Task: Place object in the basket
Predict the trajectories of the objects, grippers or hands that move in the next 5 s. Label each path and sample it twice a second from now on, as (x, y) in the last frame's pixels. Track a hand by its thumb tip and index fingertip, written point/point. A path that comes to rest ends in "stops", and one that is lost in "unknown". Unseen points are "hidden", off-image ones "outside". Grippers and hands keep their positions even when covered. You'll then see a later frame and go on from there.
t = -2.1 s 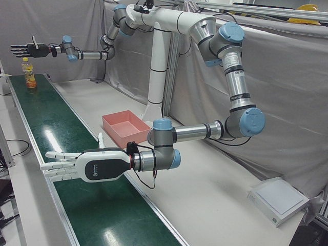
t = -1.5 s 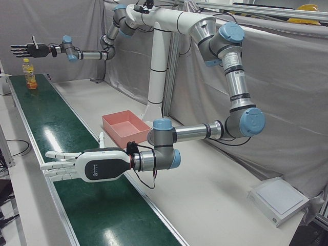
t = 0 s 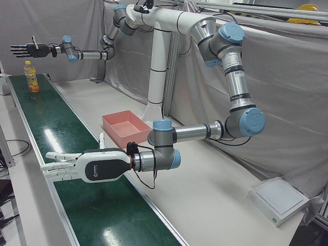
yellow-capped drink bottle: (31, 77) (32, 78) (32, 79) (33, 80) (34, 82) (35, 83) (35, 84) (36, 85) (37, 86) (38, 87) (38, 88)

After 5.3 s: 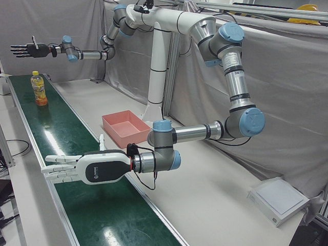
yellow-capped drink bottle: (39, 89) (40, 91) (41, 92) (42, 93) (43, 95) (43, 96) (44, 97) (45, 99) (46, 101) (47, 102) (48, 104)

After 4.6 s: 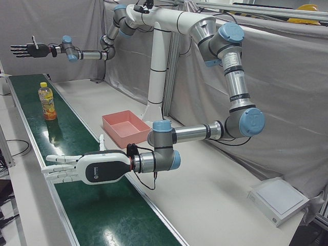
yellow-capped drink bottle: (47, 103) (48, 104) (49, 106) (51, 108) (52, 109) (53, 111) (54, 113) (55, 115) (57, 117) (58, 119) (59, 121)
right robot hand: (102, 135)/(47, 158) (102, 134)/(46, 157) (101, 134)/(46, 157) (101, 132)/(46, 154) (101, 127)/(47, 147) (101, 122)/(47, 140) (100, 119)/(46, 136) (97, 118)/(43, 134) (92, 118)/(39, 135) (87, 119)/(36, 135) (85, 117)/(35, 133)

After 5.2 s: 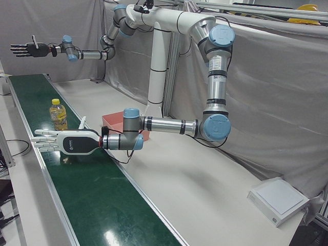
yellow-capped drink bottle: (60, 122) (61, 124) (61, 124) (62, 124) (65, 119) (72, 109) (79, 99) (96, 93) (109, 93) (115, 95) (121, 99)
right robot hand: (85, 117)/(35, 132) (80, 114)/(30, 128) (76, 117)/(38, 126) (72, 119)/(46, 123) (73, 115)/(54, 117) (80, 105)/(61, 107) (86, 95)/(68, 97) (102, 91)/(86, 90) (115, 90)/(99, 90) (121, 92)/(106, 93) (128, 94)/(112, 96)

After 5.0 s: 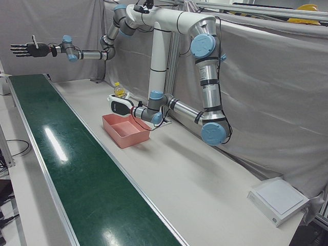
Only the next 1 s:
yellow-capped drink bottle: (121, 98) (129, 114) (136, 130)
right robot hand: (128, 94)/(112, 96) (136, 95)/(114, 98) (145, 96)/(115, 99)

